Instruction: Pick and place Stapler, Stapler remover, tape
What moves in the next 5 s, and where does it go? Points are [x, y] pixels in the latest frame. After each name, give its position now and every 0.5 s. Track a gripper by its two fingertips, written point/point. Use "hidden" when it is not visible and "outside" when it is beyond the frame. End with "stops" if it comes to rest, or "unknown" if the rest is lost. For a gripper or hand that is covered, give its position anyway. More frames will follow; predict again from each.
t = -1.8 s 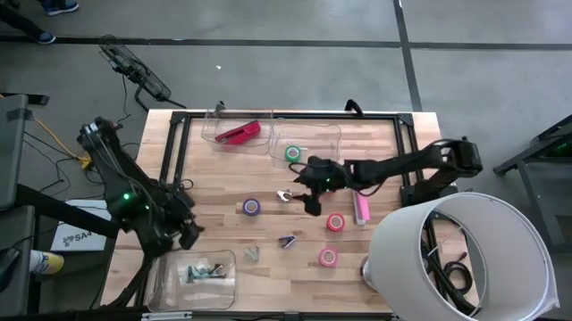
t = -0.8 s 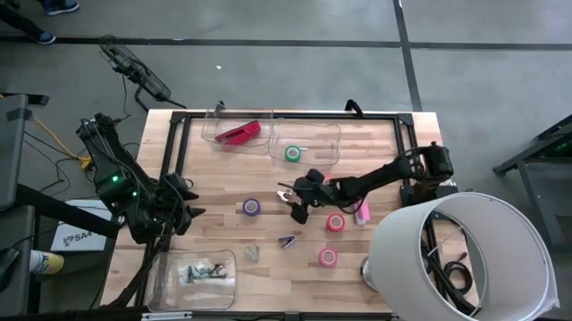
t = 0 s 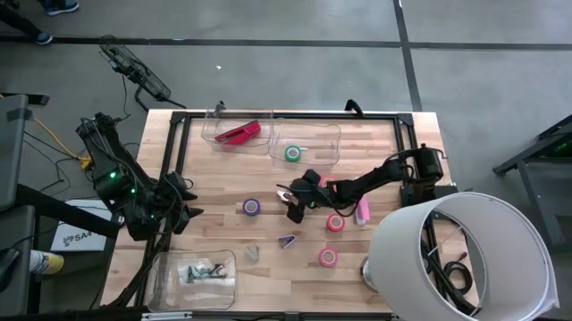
white staple remover: [284, 195] [284, 195] [284, 195] [283, 194] [279, 191] [277, 187] [275, 183] [274, 180] stops
robot's left gripper: [198, 197]/[203, 211] [197, 197]/[203, 210] [197, 197]/[203, 210] [197, 197]/[203, 210] [199, 194]/[205, 207] [205, 182]/[211, 196] [228, 174]/[234, 190] [260, 172]/[263, 188] [266, 174]/[269, 190] stops
robot's right gripper: [282, 201]/[289, 186] [280, 201]/[288, 187] [282, 202]/[287, 191] [282, 200]/[284, 195] [280, 195]/[281, 191] [279, 193]/[279, 189] [281, 187]/[281, 182] [277, 186]/[277, 181] stops

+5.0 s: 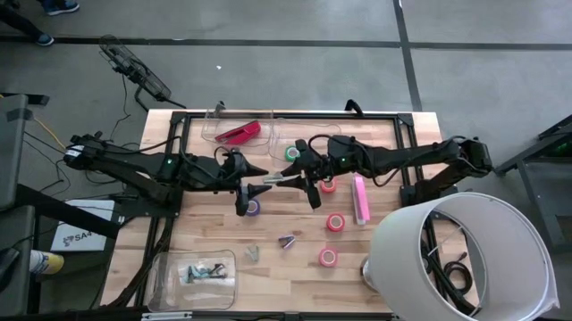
white staple remover: [273, 179] [273, 180] [273, 179] [273, 179] [274, 179] [274, 179] [274, 180] [270, 182] [248, 197] [215, 228] [197, 257]
robot's left gripper: [269, 173]/[272, 187] [270, 178]/[271, 185] [270, 178]/[271, 186] [270, 178]/[272, 190] [270, 176]/[272, 188] [270, 177]/[272, 186] [271, 180]/[272, 185] [269, 179]/[270, 184] [246, 198]/[246, 202] [211, 225]/[211, 228] [193, 256]/[193, 260]
robot's right gripper: [277, 183]/[276, 178] [278, 184]/[277, 179] [278, 183]/[277, 178] [278, 182]/[277, 177] [277, 182]/[277, 176] [278, 182]/[277, 177] [278, 184]/[277, 179] [280, 189]/[277, 175] [288, 187]/[286, 172] [290, 185]/[290, 170] [292, 185]/[292, 171]

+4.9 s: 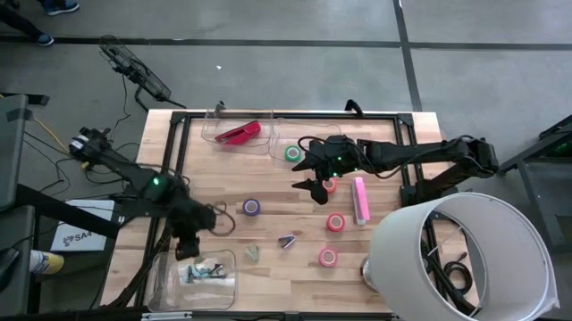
white staple remover: [197, 254] [200, 267] stops
robot's left gripper: [194, 251]/[194, 255] [197, 268]/[197, 273] [206, 264]/[206, 271] [202, 266]/[202, 277] [211, 245]/[214, 256] [222, 208]/[226, 218] [223, 202]/[227, 213] stops
robot's right gripper: [292, 185]/[292, 171] [292, 185]/[292, 171] [294, 187]/[293, 173] [299, 189]/[299, 174] [311, 181]/[318, 171] [319, 186]/[328, 177] [323, 190]/[331, 181] [323, 197]/[326, 184] [326, 201]/[326, 188] [329, 196]/[329, 188] [329, 196]/[329, 195]

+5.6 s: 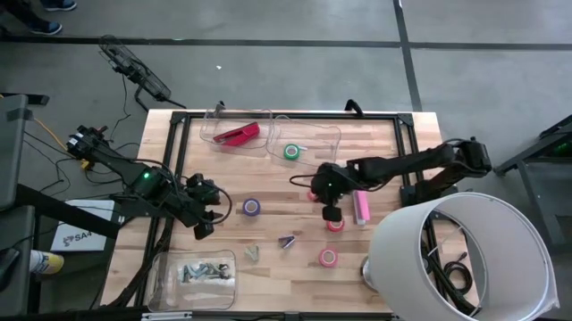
red tape roll: [316, 193] [308, 168] [312, 153] hidden hidden hidden [310, 158] stops
robot's left gripper: [220, 204]/[222, 215] [221, 203]/[223, 214] [221, 203]/[223, 214] [221, 203]/[223, 214] [221, 202]/[223, 214] [220, 199]/[222, 211] [217, 194]/[219, 206] [216, 194]/[216, 207] stops
robot's right gripper: [315, 201]/[315, 199] [305, 174]/[305, 173] [307, 157]/[308, 157] [309, 152]/[310, 152] [308, 155]/[314, 153] [307, 151]/[315, 149] [284, 159]/[290, 156] [291, 167]/[299, 165] [315, 169]/[326, 166] [339, 188]/[352, 186] [353, 205]/[371, 202]

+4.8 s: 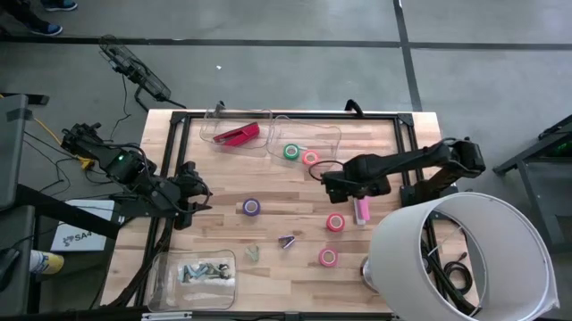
pink stapler: [360, 201] [360, 201] [360, 198] [360, 196] [357, 191] [342, 173] [326, 154] [308, 146] [293, 140] [290, 145] [279, 151]
robot's left gripper: [212, 195]/[212, 207] [212, 195]/[212, 207] [212, 195]/[212, 207] [212, 195]/[212, 207] [215, 194]/[215, 206] [221, 190]/[221, 202] [227, 174]/[229, 186] [234, 152]/[239, 163] [262, 135]/[270, 152] [274, 133]/[281, 151] [282, 137]/[288, 156]
robot's right gripper: [349, 197]/[367, 194] [351, 210]/[369, 209] [353, 213]/[370, 211] [357, 212]/[364, 211] [354, 204]/[361, 203] [340, 189]/[346, 186] [315, 168]/[321, 163] [291, 151]/[295, 145] [283, 154]/[284, 147] [283, 162]/[282, 154] [272, 171]/[271, 163]

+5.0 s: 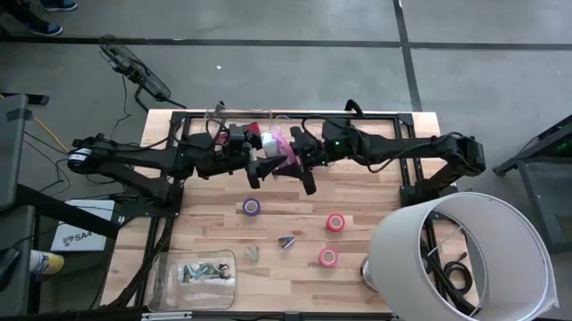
pink stapler: [279, 151] [273, 152] [272, 152] [271, 152] [271, 152] [271, 152] [257, 136] [241, 131] [236, 127] stops
robot's left gripper: [282, 137]/[288, 156] [282, 136]/[289, 155] [283, 137]/[289, 156] [284, 140]/[288, 152] [285, 143]/[287, 151] [284, 143]/[287, 151] [268, 123]/[273, 129] [257, 120]/[263, 124] [253, 115]/[258, 119] [252, 118]/[255, 124] [252, 129]/[255, 134]
robot's right gripper: [272, 171]/[271, 163] [267, 173]/[265, 165] [262, 173]/[260, 165] [263, 174]/[261, 166] [262, 173]/[260, 165] [264, 178]/[261, 162] [274, 164]/[273, 147] [284, 157]/[285, 141] [286, 155]/[290, 139] [287, 148]/[293, 133] [287, 144]/[296, 130]

